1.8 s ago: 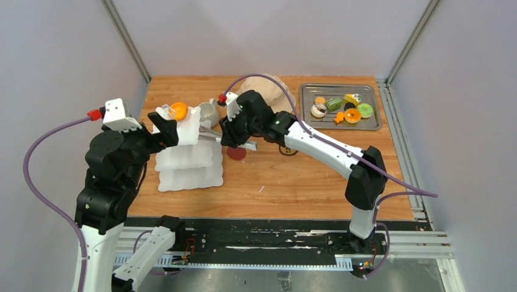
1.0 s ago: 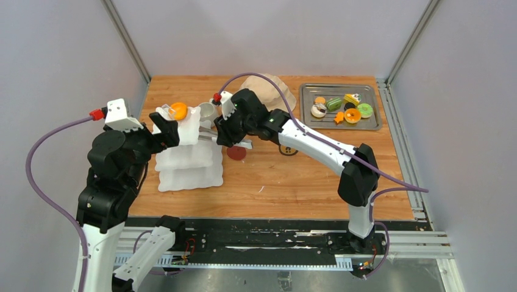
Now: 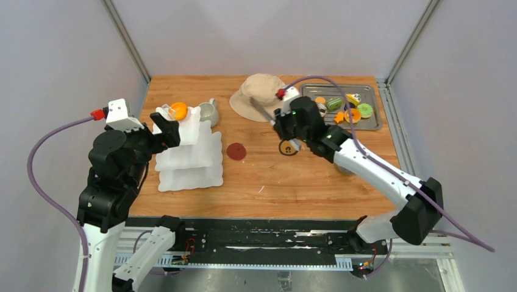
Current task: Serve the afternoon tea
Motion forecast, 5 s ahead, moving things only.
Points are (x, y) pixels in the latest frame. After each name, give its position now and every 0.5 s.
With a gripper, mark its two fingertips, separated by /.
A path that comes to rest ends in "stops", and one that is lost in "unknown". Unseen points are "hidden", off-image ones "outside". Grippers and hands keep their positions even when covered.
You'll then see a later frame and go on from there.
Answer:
metal serving tongs: (275, 123) (332, 128) (329, 130) (325, 128) (328, 124) (308, 123) (258, 150) (232, 161) (219, 165) (208, 165) (203, 161)
white iced doughnut: (318, 111) (318, 111) (318, 111) (318, 110) (320, 103) (288, 97) (224, 134) (193, 152) (179, 156) (170, 154) (169, 152)
robot's right gripper: (275, 126)/(279, 125) (330, 131)/(335, 131) (327, 135)/(336, 135) (324, 131)/(333, 132) (327, 127)/(335, 127) (307, 127)/(315, 125) (260, 159)/(265, 153) (238, 168)/(242, 161) (224, 172)/(229, 165) (209, 171)/(215, 166) (204, 165)/(210, 161)

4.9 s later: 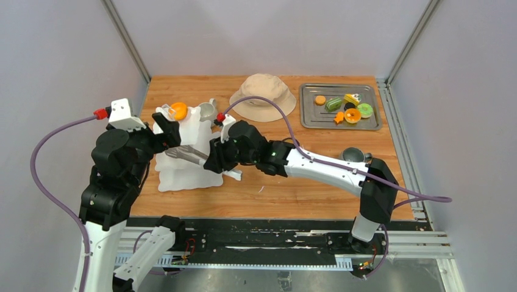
metal serving tongs: (204, 161) (201, 162) (200, 162) (200, 162) (203, 162) (248, 152) (300, 138) (338, 122) (336, 114) stops
robot's left gripper: (149, 127)/(177, 121) (148, 129)/(176, 123) (147, 130)/(176, 124) (147, 130)/(176, 124) (147, 130)/(176, 124) (147, 129)/(176, 123) (160, 124)/(188, 121) stops
robot's right gripper: (205, 166)/(211, 162) (201, 166)/(208, 162) (201, 166)/(208, 162) (201, 166)/(209, 162) (202, 166)/(210, 161) (237, 173)/(239, 172) (315, 132)/(318, 132) (337, 125)/(343, 126) (329, 116)/(337, 118) (331, 118)/(339, 120) (332, 119)/(340, 121)

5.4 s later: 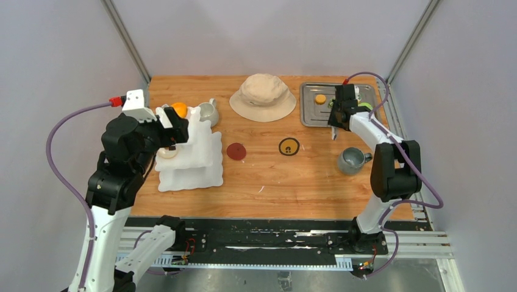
metal serving tongs: (335, 119) (338, 113) (282, 124) (241, 144) (222, 147) (216, 141) (217, 140) (245, 133) (315, 128) (348, 128) (346, 129)
green striped roll cake: (336, 102) (335, 84) (247, 96) (186, 125) (168, 134) stops
robot's left gripper: (159, 123)/(187, 119) (158, 123)/(187, 120) (143, 125)/(173, 118) (115, 129)/(146, 115) (109, 132)/(139, 117) (110, 133)/(140, 118) (111, 133)/(141, 119) (114, 132)/(144, 118) (147, 121)/(176, 116) (164, 119)/(193, 119) (158, 120)/(188, 119)
robot's right gripper: (333, 122)/(336, 123) (337, 116)/(341, 117) (280, 121)/(282, 119) (249, 151)/(250, 147) (229, 150)/(230, 147) (221, 145)/(222, 142) (220, 145)/(223, 139) (232, 142)/(236, 136) (322, 125)/(328, 124) (347, 129)/(356, 131) (345, 130)/(354, 134)

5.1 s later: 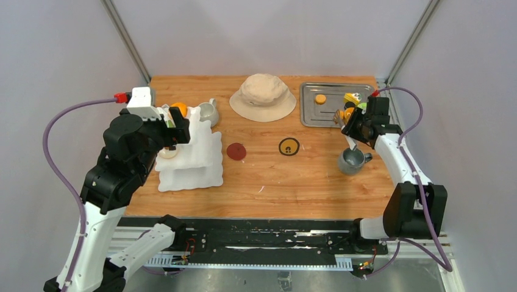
metal serving tongs: (346, 129) (343, 130) (342, 126) (343, 121) (315, 120) (276, 120) (235, 134) (224, 137) (222, 136) (240, 126) (330, 125)
orange fish-shaped pastry: (339, 118) (340, 116) (339, 114) (339, 110) (299, 105) (242, 100) (195, 119) (185, 126) (185, 130) stops
robot's left gripper: (158, 120)/(188, 119) (158, 120)/(188, 119) (158, 120)/(188, 119) (158, 121)/(188, 120) (154, 121)/(185, 119) (138, 120)/(170, 115) (124, 127)/(156, 117) (127, 128)/(159, 119) (130, 127)/(161, 119) stops
robot's right gripper: (344, 131)/(352, 135) (340, 132)/(348, 135) (339, 128)/(346, 130) (339, 125)/(346, 127) (338, 115)/(345, 116) (281, 124)/(286, 121) (238, 139)/(242, 135) (227, 142)/(231, 137) (225, 142)/(230, 136) (240, 133)/(245, 128) (332, 123)/(339, 123)

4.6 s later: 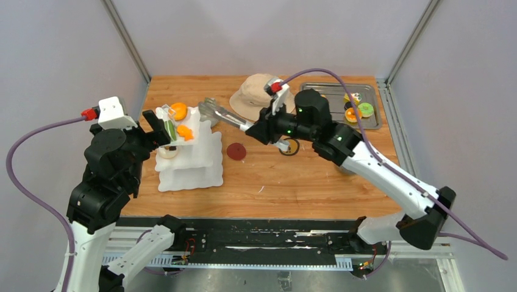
metal serving tongs: (244, 124) (343, 125) (352, 129) (362, 128) (363, 126) (363, 127) (359, 126) (341, 120) (293, 128) (263, 141) (239, 152)
orange fruit tart: (353, 115) hidden (353, 115) (353, 115) (353, 114) (352, 114) (345, 111) (318, 98) (258, 112) (224, 135) (195, 154)
robot's left gripper: (130, 127)/(162, 119) (132, 128)/(164, 120) (137, 128)/(168, 120) (141, 127)/(172, 120) (143, 125)/(174, 118) (144, 125)/(174, 118) (144, 125)/(174, 118) (145, 125)/(176, 119) (147, 126)/(177, 119) (144, 128)/(174, 121) (142, 129)/(172, 122)
robot's right gripper: (247, 130)/(251, 126) (338, 126)/(344, 127) (349, 132)/(357, 134) (359, 132)/(369, 135) (362, 127)/(370, 131) (362, 130)/(368, 134) (362, 129)/(364, 131) (352, 123)/(354, 124) (277, 136)/(280, 135) (250, 150)/(251, 149) (240, 156)/(242, 155)

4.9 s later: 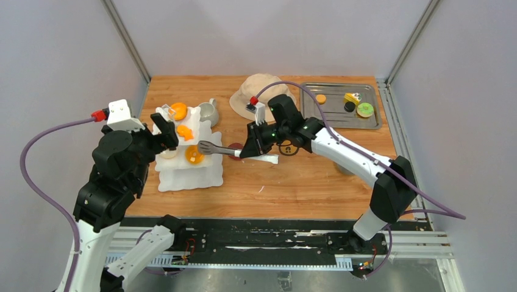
metal serving tongs: (238, 153) (248, 142) (263, 131) (322, 122) (344, 121) (367, 121) (375, 120) (375, 120) (377, 119) (379, 121) (380, 123)
robot's left gripper: (143, 129)/(173, 122) (141, 130)/(171, 122) (142, 129)/(172, 122) (145, 128)/(175, 121) (148, 126)/(178, 119) (151, 124)/(181, 118) stops
robot's right gripper: (241, 156)/(242, 155) (240, 154)/(245, 152) (265, 134)/(271, 132) (346, 123)/(353, 126) (365, 133)/(373, 138) (375, 126)/(382, 132) (375, 120)/(381, 127) (374, 122)/(378, 126) (377, 118)/(381, 122) (377, 120)/(381, 123) (378, 125)/(382, 128)

